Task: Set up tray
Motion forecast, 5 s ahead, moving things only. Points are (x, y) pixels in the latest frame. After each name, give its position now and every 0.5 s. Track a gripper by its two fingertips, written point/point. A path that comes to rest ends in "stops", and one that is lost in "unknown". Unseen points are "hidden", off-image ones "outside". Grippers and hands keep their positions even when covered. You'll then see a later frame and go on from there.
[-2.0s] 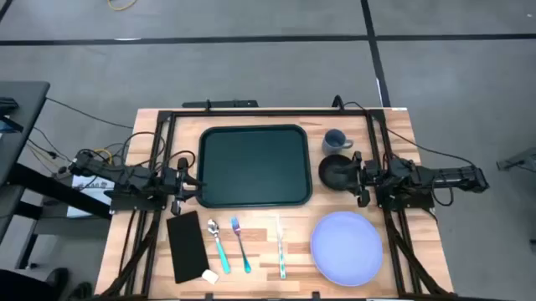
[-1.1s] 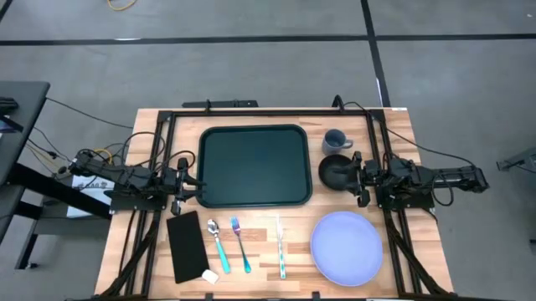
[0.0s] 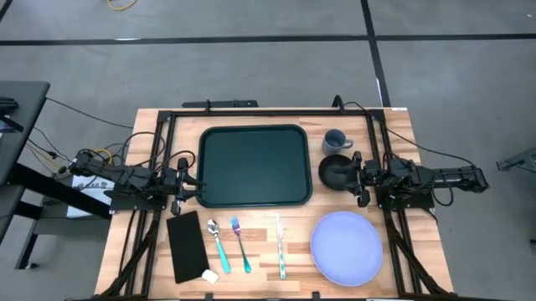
blue-grey mug: (336, 142) (336, 142) (336, 142) (336, 142) (336, 142) (336, 142) (336, 142) (336, 142) (335, 140) (299, 130) (292, 134)
robot's left gripper: (207, 185)/(206, 191) (207, 185)/(206, 190) (205, 169)/(205, 171) (198, 153)/(197, 153) (196, 150)/(195, 149) (196, 151)/(196, 151) (198, 153)/(198, 154) (200, 156)/(200, 157) stops
robot's right gripper: (334, 183)/(332, 173) (334, 183)/(332, 173) (333, 182)/(332, 171) (346, 169)/(340, 164) (347, 144)/(343, 143) (328, 141)/(337, 137) (324, 147)/(332, 140) (324, 151)/(331, 146) (322, 144)/(322, 143) (288, 137)/(288, 137) (283, 140)/(283, 140)

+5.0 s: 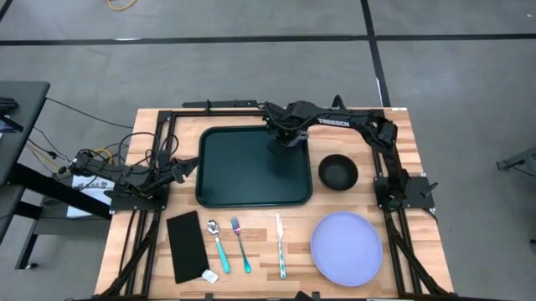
robot's right gripper: (283, 140)/(283, 140) (285, 136)/(285, 136) (283, 138)/(284, 138) (282, 140)/(285, 137) (280, 136)/(287, 128) (289, 164)/(297, 155) (331, 202)/(343, 199) (361, 230)/(374, 231) (332, 255)/(343, 253) (315, 270)/(323, 262) (319, 270)/(325, 262)

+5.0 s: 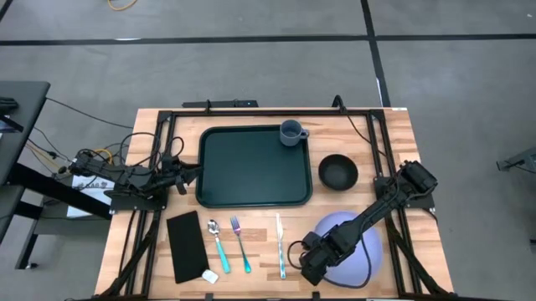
lavender plate: (347, 248) (350, 245) (347, 237) (336, 230) (325, 223) (308, 211) (288, 189) (280, 173) stops
robot's right gripper: (319, 270)/(325, 262) (321, 265)/(324, 261) (322, 263)/(324, 261) (320, 257)/(320, 257) (312, 253)/(312, 253) (307, 246)/(307, 246) (296, 220)/(296, 220) (289, 196)/(289, 196) (290, 199)/(289, 197) (286, 192)/(288, 183) (314, 180)/(322, 174)

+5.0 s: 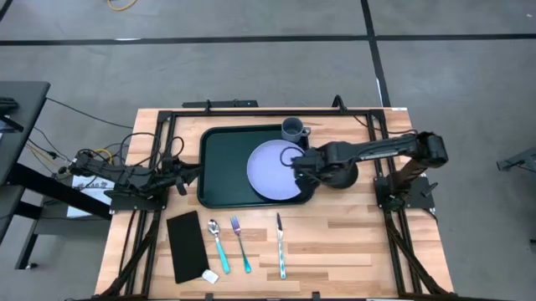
black bowl: (338, 171) (338, 171) (338, 171) (319, 161) (300, 165) (284, 167) stops
robot's left gripper: (204, 165)/(205, 168) (204, 165)/(205, 168) (204, 165)/(205, 168) (204, 165)/(205, 168) (204, 165)/(205, 168) (204, 165)/(205, 168) (204, 165)/(205, 168) (207, 177)/(207, 182) (209, 182)/(209, 187) stops
robot's right gripper: (314, 180)/(322, 174) (320, 187)/(327, 182) (324, 188)/(326, 186) (306, 177)/(306, 177) (286, 181)/(286, 181) (284, 187)/(284, 187) (280, 183)/(280, 183) (279, 183)/(279, 183) (279, 181)/(279, 181) (281, 184)/(281, 183) (277, 185)/(278, 175)

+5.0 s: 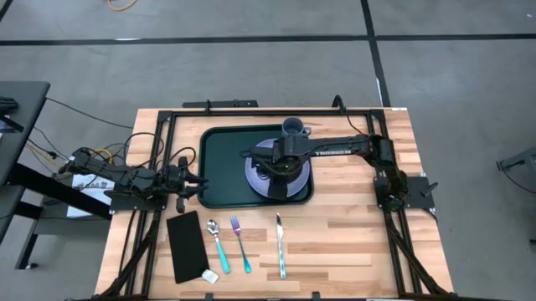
black napkin with white tag: (188, 247) (188, 247) (188, 247) (188, 247) (188, 247) (188, 247) (188, 247) (190, 235) (197, 217) (207, 199) (213, 189)
robot's left gripper: (209, 181)/(209, 187) (201, 189)/(201, 194) (182, 207)/(182, 212) (185, 212)/(186, 216) (188, 218)/(189, 223) (190, 219)/(191, 224) (192, 221)/(192, 222) (190, 211)/(190, 211) (192, 192)/(192, 192) (204, 175)/(204, 175) (216, 165)/(216, 165)
robot's right gripper: (277, 185)/(278, 175) (274, 179)/(277, 166) (288, 186)/(294, 176) (290, 189)/(295, 178) (292, 190)/(295, 178) (293, 192)/(296, 180) (294, 193)/(297, 181) (294, 193)/(297, 180) (292, 187)/(295, 175) (274, 186)/(275, 173) (272, 183)/(274, 170)

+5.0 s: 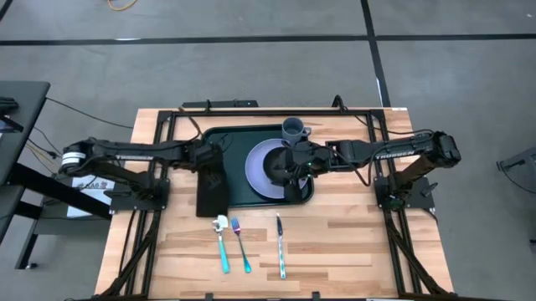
black napkin with white tag: (213, 189) (223, 176) (225, 172) (227, 167) stops
robot's left gripper: (216, 165)/(216, 165) (224, 155)/(224, 155) (227, 149)/(227, 149) (230, 143)/(231, 145) (228, 139)/(231, 145) (223, 159)/(226, 162) (225, 178)/(229, 180) (215, 205)/(220, 207) (222, 217)/(226, 219) (244, 235)/(248, 235) (237, 244)/(242, 245)
robot's right gripper: (272, 183)/(274, 170) (270, 178)/(273, 166) (270, 172)/(273, 160) (270, 170)/(273, 158) (273, 172)/(276, 160) (294, 189)/(302, 180) (296, 196)/(302, 186) (296, 192)/(303, 182) (301, 210)/(302, 199) (325, 208)/(325, 196) (329, 206)/(329, 194)

